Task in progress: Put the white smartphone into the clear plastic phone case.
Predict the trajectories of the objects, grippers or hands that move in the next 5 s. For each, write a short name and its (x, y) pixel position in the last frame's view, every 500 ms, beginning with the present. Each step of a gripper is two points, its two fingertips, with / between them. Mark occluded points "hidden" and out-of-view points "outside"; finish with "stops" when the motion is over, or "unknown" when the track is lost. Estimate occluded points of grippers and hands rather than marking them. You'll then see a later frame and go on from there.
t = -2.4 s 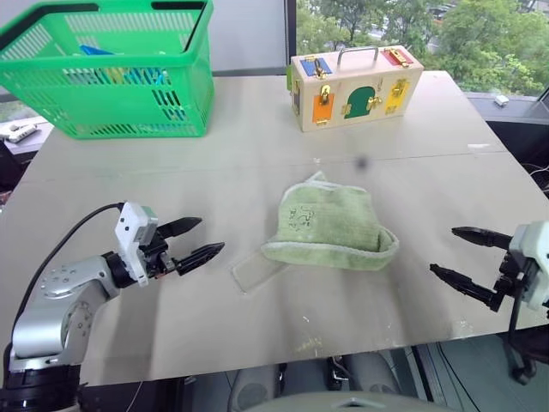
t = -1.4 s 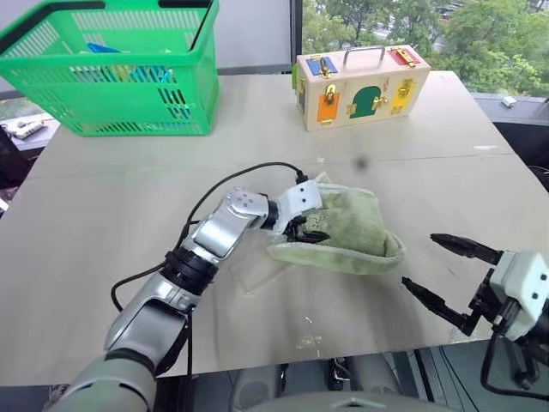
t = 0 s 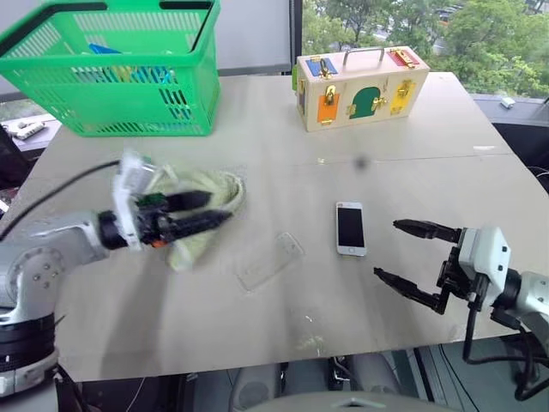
green towel: (193, 209) (182, 215) (155, 205) (153, 211) (156, 218) (142, 212) (125, 202) (118, 198) stops
left gripper: (213, 195)/(232, 214) (211, 209)/(220, 227) (168, 197)/(171, 207) (160, 193)/(174, 197) (195, 217)/(215, 237) (203, 223)/(220, 243) (215, 226)/(235, 250) (243, 249)/(259, 272) (266, 269)/(273, 281) (281, 273)/(287, 287) (273, 266)/(284, 292)
right gripper: (393, 223)/(373, 270) (395, 226)/(375, 274) (395, 228)/(374, 276) (395, 231)/(375, 278) (395, 234)/(376, 282) (395, 231)/(374, 279) (393, 228)/(373, 277) (394, 230)/(374, 281) (398, 234)/(377, 284) (401, 238)/(379, 287) (403, 242)/(380, 291)

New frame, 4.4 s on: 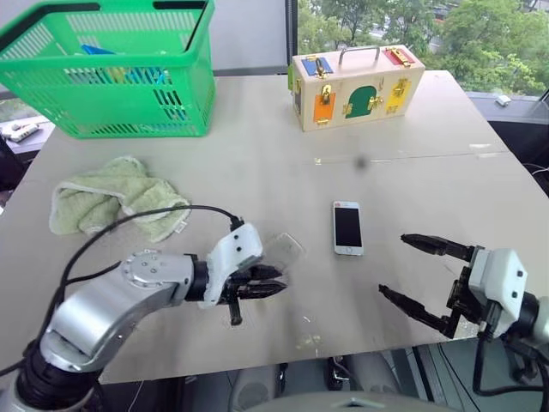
clear plastic phone case: (270, 262) (271, 262) (271, 262) (280, 240) (288, 233) (289, 239) (289, 240) (289, 241) (293, 243) (292, 244) (288, 243)
white smartphone: (348, 228) (348, 228) (348, 228) (350, 229) (349, 229) (348, 228) (347, 228) (348, 229) (364, 236) (374, 239) (350, 229)
left gripper: (283, 274)/(287, 286) (275, 268)/(284, 291) (276, 272)/(282, 287) (282, 252)/(284, 257) (287, 237)/(287, 253) (278, 228)/(280, 260) (252, 214)/(263, 252) (242, 216)/(253, 254) (246, 211)/(259, 248) (250, 203)/(265, 239) (246, 203)/(261, 239)
right gripper: (401, 237)/(378, 287) (402, 241)/(380, 290) (404, 244)/(381, 293) (402, 238)/(379, 288) (398, 232)/(372, 273) (380, 222)/(354, 248) (354, 213)/(331, 227) (353, 217)/(332, 232) (367, 222)/(349, 241) (378, 224)/(360, 249) (352, 214)/(336, 239)

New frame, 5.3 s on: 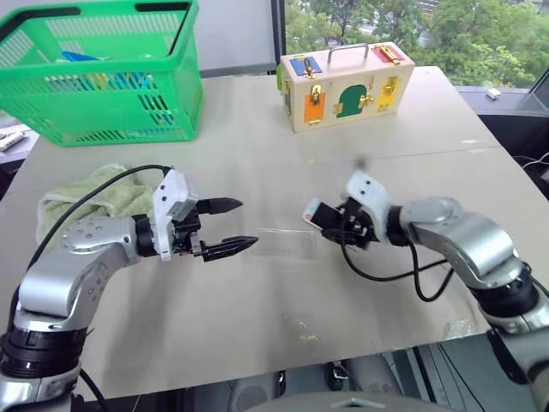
green towel: (106, 205) (106, 205) (106, 205) (106, 205) (106, 205) (106, 205) (106, 205) (106, 205) (109, 204) (122, 197) (136, 191)
clear plastic phone case: (285, 243) (285, 243) (284, 242) (284, 242) (285, 243) (285, 243) (287, 242) (287, 242) (289, 241) (295, 238) (304, 239)
white smartphone: (335, 223) (296, 233) (293, 242) (290, 241) (294, 245) (293, 245) (295, 244) (296, 244) (297, 243) (303, 239) (312, 240)
left gripper: (244, 203)/(259, 239) (213, 224)/(231, 256) (207, 233)/(225, 263) (211, 237)/(227, 268) (214, 227)/(232, 257) (234, 225)/(251, 255) (232, 211)/(251, 240) (218, 214)/(244, 236) (211, 218)/(240, 236) (224, 216)/(246, 239) (240, 209)/(260, 235)
right gripper: (337, 209)/(322, 233) (296, 218)/(286, 246) (292, 226)/(284, 256) (290, 225)/(281, 255) (289, 201)/(281, 241) (339, 229)/(324, 262) (341, 220)/(323, 254) (349, 209)/(323, 240) (357, 209)/(328, 238) (364, 225)/(343, 259) (353, 223)/(336, 256)

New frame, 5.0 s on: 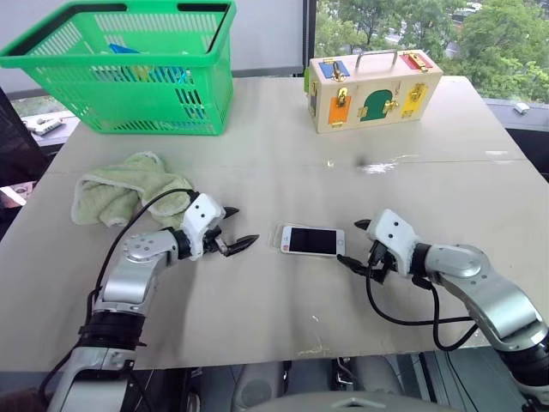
green towel: (136, 191) (129, 194) (124, 195) (124, 195) (117, 198) (112, 201) (106, 204) (114, 199) (112, 200) stops
clear plastic phone case: (304, 239) (321, 242) (324, 243) (323, 243) (319, 243) (317, 245) stops
white smartphone: (312, 240) (329, 243) (332, 244) (332, 244) (330, 244) (329, 245) (323, 243) (328, 243) (330, 242) (333, 244) (333, 247)
left gripper: (240, 209)/(260, 235) (270, 218)/(286, 247) (281, 206)/(299, 234) (264, 160)/(289, 182) (214, 24)/(256, 25) (259, 51)/(297, 55) (273, 161)/(298, 185) (247, 229)/(258, 266) (247, 235)/(256, 275) (249, 238)/(258, 278) (251, 239)/(261, 279)
right gripper: (353, 223)/(336, 256) (353, 220)/(336, 254) (343, 217)/(328, 252) (342, 197)/(324, 230) (396, 105)/(350, 112) (390, 122)/(343, 136) (335, 193)/(321, 227) (320, 224)/(318, 259) (326, 226)/(324, 259) (330, 227)/(327, 260) (331, 230)/(329, 263)

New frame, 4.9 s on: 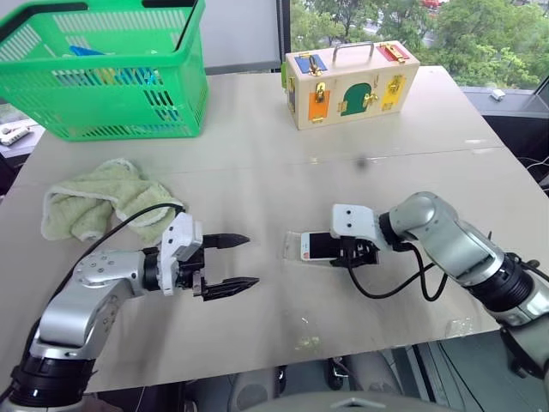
green towel: (110, 202) (110, 202) (110, 202) (110, 202) (115, 199) (121, 197) (116, 198) (114, 199) stops
clear plastic phone case: (317, 246) (314, 248) (309, 256) (311, 257) (320, 242) (329, 228) (326, 228) (323, 228) (320, 229) stops
white smartphone: (334, 246) (330, 247) (325, 250) (325, 248) (330, 234) (335, 221) (333, 219) (332, 218) (329, 219) (319, 227) (317, 227)
left gripper: (250, 239)/(260, 279) (255, 239)/(263, 279) (258, 237)/(268, 276) (259, 234)/(269, 273) (262, 224)/(276, 259) (265, 215)/(283, 245) (263, 211)/(283, 239) (262, 215)/(282, 244) (254, 218)/(274, 245) stops
right gripper: (332, 230)/(329, 263) (329, 232)/(325, 264) (321, 222)/(316, 261) (321, 233)/(315, 274) (335, 215)/(329, 257) (350, 196)/(343, 239) (351, 185)/(341, 220) (372, 154)/(355, 179) (365, 178)/(355, 209) (372, 191)/(363, 223) (327, 198)/(323, 213)

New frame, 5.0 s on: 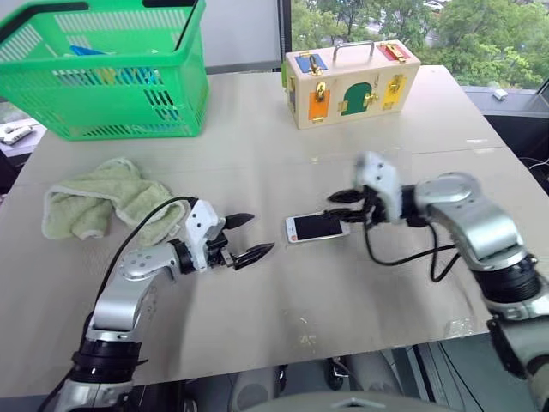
left gripper: (256, 215)/(274, 244) (251, 221)/(271, 250) (250, 223)/(269, 252) (253, 222)/(272, 250) (276, 227)/(282, 235) (284, 230)/(286, 232) (285, 230)/(287, 233) (288, 230)/(289, 232) (293, 228)/(294, 232) (298, 227)/(300, 231) (299, 230)/(301, 234)
right gripper: (327, 198)/(323, 213) (291, 232)/(290, 236) (298, 227)/(298, 233) (300, 222)/(300, 226) (354, 210)/(353, 213) (353, 217)/(353, 220) (352, 219)/(352, 223) (352, 216)/(352, 220) (339, 211)/(338, 215) (331, 219)/(330, 222) (338, 220)/(337, 223)

